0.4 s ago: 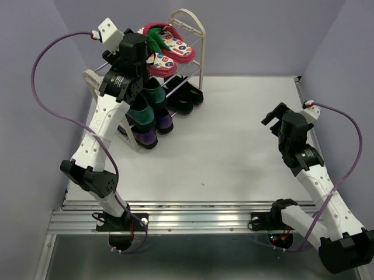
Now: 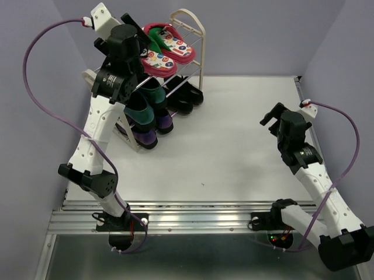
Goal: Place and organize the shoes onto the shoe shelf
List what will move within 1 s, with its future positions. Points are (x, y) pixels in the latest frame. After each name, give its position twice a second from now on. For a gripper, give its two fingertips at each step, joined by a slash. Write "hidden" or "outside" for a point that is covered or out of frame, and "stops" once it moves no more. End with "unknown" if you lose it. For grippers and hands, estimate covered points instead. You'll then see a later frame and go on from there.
robot's left gripper: (120, 44)/(137, 30) (148, 45)/(171, 42) (201, 81)/(220, 89)
robot's right gripper: (268, 114)/(286, 126) (253, 119)/(272, 127) (258, 120)/(277, 129)

